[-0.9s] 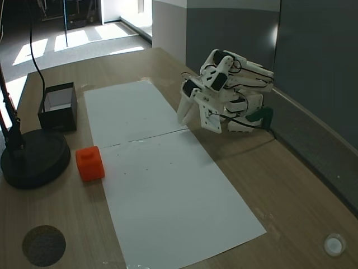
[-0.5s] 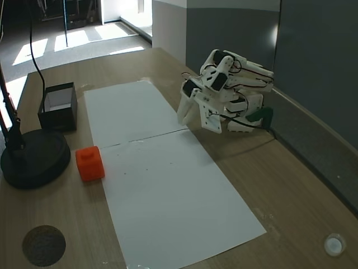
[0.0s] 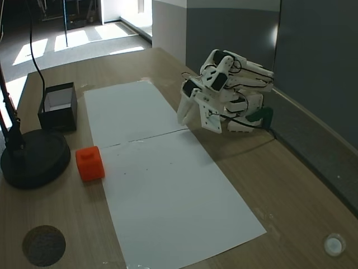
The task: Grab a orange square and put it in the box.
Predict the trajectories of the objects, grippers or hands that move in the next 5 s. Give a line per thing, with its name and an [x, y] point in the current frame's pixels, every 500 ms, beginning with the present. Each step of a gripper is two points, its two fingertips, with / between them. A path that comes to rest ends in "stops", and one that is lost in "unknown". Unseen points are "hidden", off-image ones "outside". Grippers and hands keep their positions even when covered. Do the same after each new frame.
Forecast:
orange block: [90, 164] [90, 164] [90, 164] [90, 164] [90, 164] [86, 148] [74, 107] [68, 87] [63, 72] [62, 85] [62, 98]
white robot gripper: [180, 123]/[182, 125] [157, 88]/[172, 106] [140, 88]/[163, 103] [96, 132]/[127, 130] [80, 148]/[112, 146] [68, 142]/[98, 142] [63, 103]/[84, 108] [60, 83]/[76, 91] [57, 67]/[68, 78] [65, 70]/[74, 81] [73, 73]/[80, 85]

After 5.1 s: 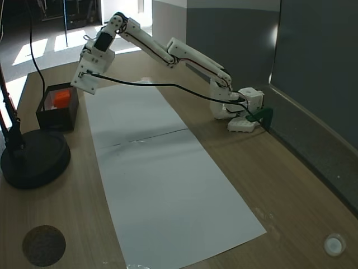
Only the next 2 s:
white robot gripper: [74, 73]/[82, 86] [127, 42]/[131, 48] [165, 42]/[166, 46] [169, 69]/[171, 73] [174, 106]/[176, 109]

